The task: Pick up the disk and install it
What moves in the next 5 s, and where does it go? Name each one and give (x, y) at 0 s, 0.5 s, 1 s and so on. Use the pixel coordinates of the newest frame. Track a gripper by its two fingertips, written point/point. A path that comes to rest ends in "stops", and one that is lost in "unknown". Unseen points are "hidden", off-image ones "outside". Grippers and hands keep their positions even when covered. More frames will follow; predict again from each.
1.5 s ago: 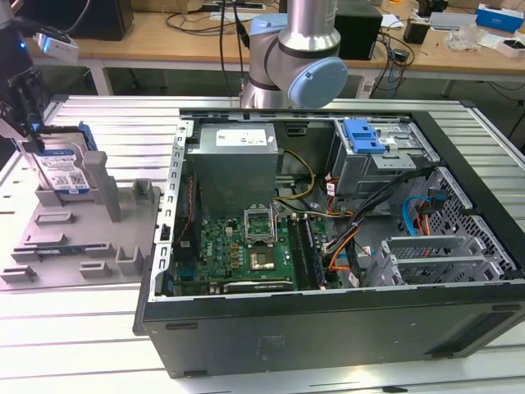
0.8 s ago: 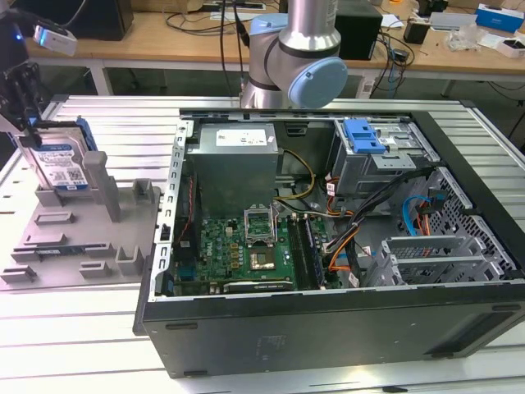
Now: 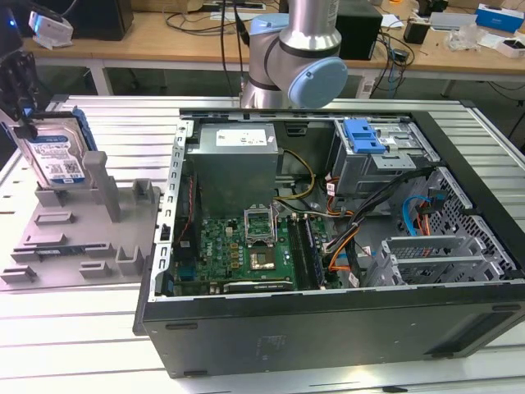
hard disk in blue caddy: (57, 152) (53, 143) (49, 135) (45, 126) (41, 117) (36, 107) (31, 96) (27, 86) (22, 74) (20, 66) (20, 64)
gripper: (32, 127)/(26, 137) (26, 115)/(19, 126) (22, 106)/(14, 116) (18, 98)/(10, 108) (13, 88)/(5, 98) (7, 76)/outside outside outside outside outside outside

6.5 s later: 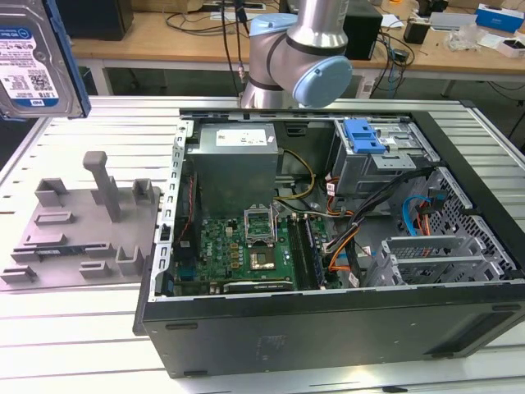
hard disk in blue caddy: (22, 58) (32, 63) (38, 68) (46, 74) (55, 80) (70, 87) (84, 93) (109, 103) (138, 111) (171, 119) (200, 127)
gripper: outside outside outside (6, 33)/outside (17, 39)/(5, 50) (37, 46)/(26, 57) (54, 52)/(45, 64) (78, 59)/(70, 72) (110, 68)/(103, 81) (140, 75)/(135, 89) (170, 82)/(167, 98)

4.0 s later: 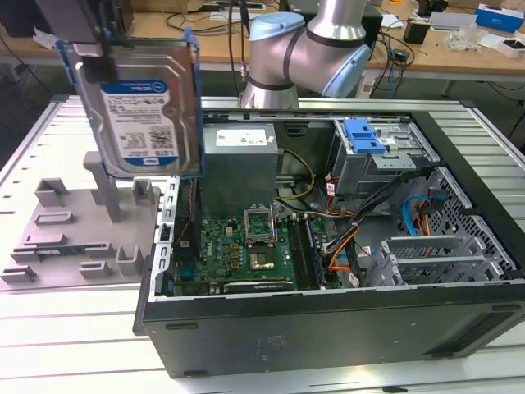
hard disk in blue caddy: (138, 111) (171, 119) (200, 127) (239, 135) (273, 140) (303, 142) (334, 143) (352, 144) (368, 145) (383, 145) (388, 146)
gripper: (110, 68)/(103, 81) (140, 75)/(135, 89) (170, 82)/(167, 98) (200, 90)/(200, 106) (242, 98)/(244, 115) (279, 100)/(284, 117) (311, 100)/(318, 117) (351, 101)/(361, 118) (362, 101)/(372, 118) stops

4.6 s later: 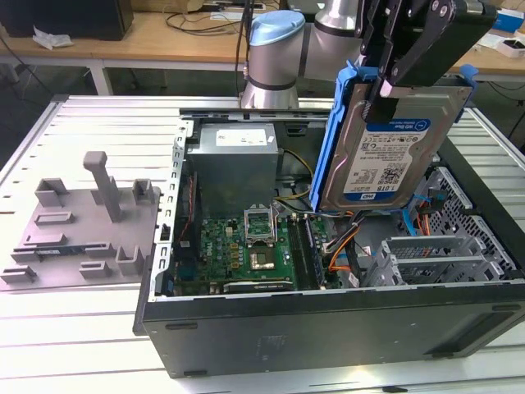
hard disk in blue caddy: (386, 145) (389, 146) (391, 147) (394, 148) (396, 148) (405, 150) (418, 152) (431, 155) (441, 156) (451, 157) (462, 159)
gripper: (362, 102)/(372, 118) (362, 102)/(372, 118) (362, 102)/(372, 118) (362, 102)/(372, 119) (372, 103)/(382, 120) (380, 106)/(391, 123) (396, 110)/(408, 127) (410, 113)/(423, 131) (423, 115)/(437, 132) (434, 116)/(449, 133) (445, 118)/(460, 135)

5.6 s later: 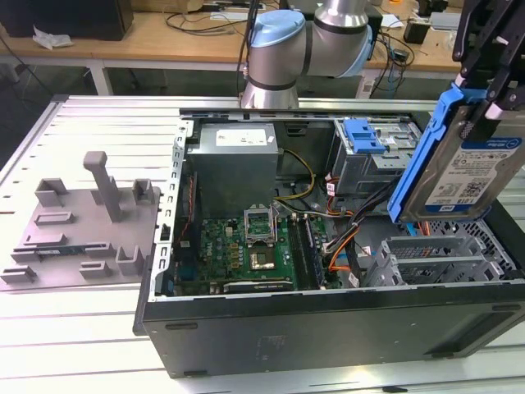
hard disk in blue caddy: (473, 160) (475, 161) (476, 163) (476, 165) (477, 168) (478, 171) (480, 176) (481, 182) (480, 184) (480, 186) (479, 189)
gripper: (457, 120)/(472, 137) (458, 122)/(473, 139) (458, 122)/(474, 139) (458, 124)/(474, 141) (459, 127)/(474, 144) (460, 132)/(476, 150) (462, 137)/(477, 155) (461, 143)/(477, 161) (460, 146)/(476, 164) (460, 148)/(476, 167) (460, 150)/(475, 169)

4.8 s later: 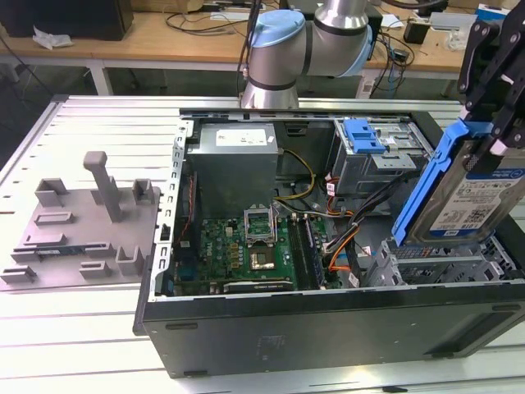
hard disk in blue caddy: (480, 188) (479, 190) (477, 193) (474, 195) (472, 199) (470, 203) (467, 207) (464, 210) (461, 215) (458, 221) (454, 227)
gripper: (460, 150)/(476, 168) (459, 152)/(474, 171) (457, 155)/(472, 174) (456, 158)/(470, 177) (454, 162)/(469, 181) (451, 167)/(465, 186) (449, 171)/(463, 190) (446, 176)/(460, 195) (444, 180)/(457, 199) (442, 184)/(455, 203) (439, 191)/(451, 210)

